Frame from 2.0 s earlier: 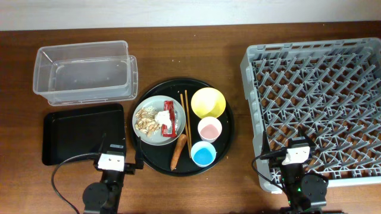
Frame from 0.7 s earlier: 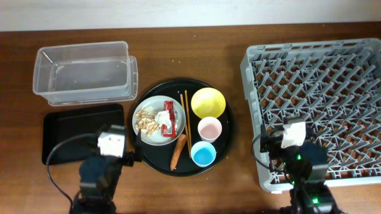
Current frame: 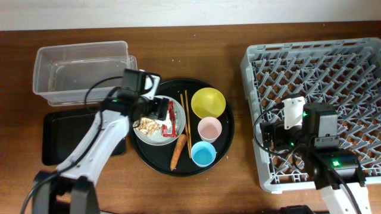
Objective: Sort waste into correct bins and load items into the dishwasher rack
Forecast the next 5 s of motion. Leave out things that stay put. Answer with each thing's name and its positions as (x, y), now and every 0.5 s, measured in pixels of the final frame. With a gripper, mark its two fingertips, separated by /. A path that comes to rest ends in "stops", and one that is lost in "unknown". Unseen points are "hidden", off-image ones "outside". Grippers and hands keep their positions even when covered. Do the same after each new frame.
crumpled white napkin: (163, 118) (165, 113) hidden (110, 86) (110, 86) (110, 86) hidden (110, 86) stops
red wrapper: (168, 119) (168, 119) (168, 119) (168, 119) (170, 119) (169, 119) hidden (96, 75) stops
blue cup: (203, 153) (203, 153) (203, 153) (203, 153) (203, 153) (203, 153) (203, 153) (203, 153) (203, 153) (195, 155) (208, 136)
robot's left gripper: (139, 100)/(165, 106) (162, 109)/(162, 109) (92, 66)/(112, 64) (162, 121)/(179, 126) (169, 122)/(180, 126) (174, 124)/(174, 124) (101, 65)/(102, 65) (164, 121)/(178, 126) (186, 151)/(198, 158) (186, 155)/(186, 155) (203, 95)/(203, 95)
robot's right gripper: (261, 125)/(291, 118) (261, 125)/(291, 118) (261, 125)/(291, 119) (261, 127)/(291, 120) (261, 127)/(291, 120) (261, 127)/(291, 120) (261, 127)/(291, 121) (271, 129)/(303, 131) (275, 134)/(307, 138) (275, 134)/(307, 138) (229, 111)/(247, 100)

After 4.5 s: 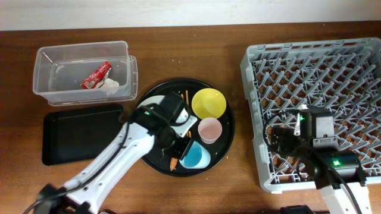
blue cup: (195, 155) (208, 136) (221, 117) (226, 108) (234, 108) (289, 116) (356, 135) (357, 144) hidden hidden hidden
pink cup: (210, 130) (210, 130) (210, 130) (210, 130) (210, 130) (210, 130) (210, 130) (210, 130) (210, 130) (205, 133) (193, 88)
robot's left gripper: (186, 155)/(186, 155) (203, 95)/(203, 95) (220, 109)/(220, 109) (222, 106)/(222, 106) (217, 100)/(220, 104) (140, 111)/(157, 110) (137, 108)/(155, 108) (136, 109)/(156, 108) (189, 120)/(206, 128) (198, 131)/(198, 131) (184, 87)/(184, 87)
robot's right gripper: (275, 134)/(307, 138) (229, 111)/(247, 100) (225, 124)/(229, 97) (225, 122)/(228, 100) (226, 117)/(229, 103) (279, 107)/(295, 108) (368, 128)/(380, 141) (358, 110)/(380, 134) (270, 102)/(299, 107) (272, 103)/(302, 109) (241, 94)/(256, 91)

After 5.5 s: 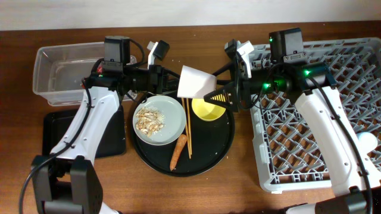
pink cup: (196, 83) (199, 82) (222, 84) (358, 103) (336, 116) (337, 116) (337, 116) (337, 116) (337, 116) hidden (337, 116)
yellow bowl: (209, 105) (209, 105) (209, 105) (209, 105) (209, 105) (209, 105) (210, 103) (306, 54) (375, 71) (341, 78) (341, 78)
robot's left gripper: (190, 83)/(190, 83) (196, 82)/(196, 82) (176, 98)/(188, 94) (142, 107)/(162, 105) (142, 109)/(161, 107) (123, 117)/(147, 116) (122, 117)/(146, 116) (122, 116)/(146, 116) (123, 115)/(147, 114) (121, 115)/(150, 114) (105, 124)/(135, 120)
robot's right gripper: (205, 99)/(208, 81) (205, 94)/(207, 81) (225, 94)/(233, 87) (351, 100)/(367, 108) (327, 102)/(352, 116) (225, 90)/(245, 88) (223, 104)/(223, 104) (350, 46)/(350, 46) outside (326, 70)/(351, 75) (196, 107)/(218, 103)

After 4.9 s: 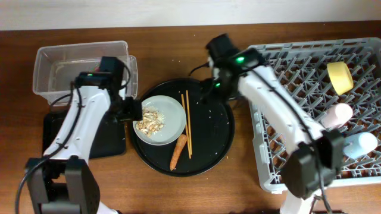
wooden chopstick: (189, 123) (189, 123) (199, 121) (230, 102) (260, 115) (266, 122) stops
wooden chopstick: (186, 126) (186, 126) (185, 127) (185, 127) (185, 127) (185, 127) (189, 125) (201, 120) (212, 116) (268, 106) (267, 124)
robot's right gripper: (205, 98)/(228, 94) (188, 124)/(209, 120) (194, 128)/(210, 126) (213, 118)/(213, 118) (269, 125)/(271, 125) (205, 122)/(220, 117) (183, 132)/(199, 130) (189, 133)/(202, 132) (200, 132)/(200, 132) (273, 112)/(273, 112) (269, 105)/(293, 105)

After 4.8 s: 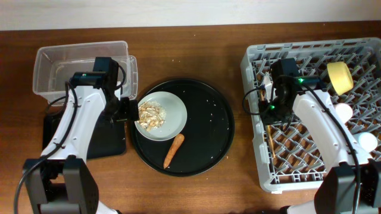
grey plate: (161, 116) (160, 116) (160, 116) (157, 117) (137, 119) (125, 119) (126, 117) (126, 114) (152, 114) (194, 114) (194, 114)
pile of food scraps: (151, 115) (151, 115) (151, 115) (147, 116) (127, 118) (112, 122) (106, 127) (100, 132) stops
robot's left gripper: (105, 125)/(135, 120) (160, 101)/(188, 106) (175, 118)/(193, 121) (184, 121)/(184, 121) (175, 125)/(175, 125) (138, 117)/(138, 117) (105, 110)/(105, 110) (97, 104)/(97, 104) (205, 108)/(205, 108) (150, 98)/(172, 101) (90, 113)/(114, 104)
robot's right gripper: (265, 119)/(274, 118) (268, 113)/(295, 115) (266, 115)/(291, 117) (266, 116)/(291, 117) (266, 116)/(291, 118) (267, 118)/(291, 119) (268, 120)/(293, 121) (268, 120)/(293, 121) (268, 121)/(293, 122) (255, 106)/(279, 106) (210, 121)/(222, 122)

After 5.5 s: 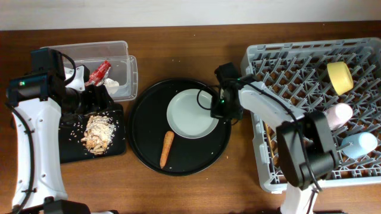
grey plate: (193, 114) hidden (301, 75) (301, 78) (301, 81) (301, 81) (301, 81) hidden (301, 81) stops
carrot: (167, 149) (167, 149) (167, 149) (167, 150) (167, 150) (108, 142) (75, 142) hidden hidden hidden (75, 141)
robot's left gripper: (90, 114)/(114, 104) (90, 111)/(113, 102) (89, 111)/(114, 101) (139, 119)/(168, 122) (162, 144)/(174, 147) (137, 123)/(144, 123) (73, 141)/(78, 136) (117, 109)/(146, 112) (99, 126)/(135, 128) (94, 162)/(130, 165) (94, 164)/(130, 167)
robot's right gripper: (217, 116)/(218, 116) (331, 57)/(331, 57) (284, 75)/(297, 71) (270, 99)/(302, 101) (269, 99)/(301, 101) (269, 99)/(301, 101) (269, 100)/(301, 102) (248, 105)/(277, 106) (259, 111)/(291, 111) (278, 143)/(314, 142) (273, 128)/(307, 126)

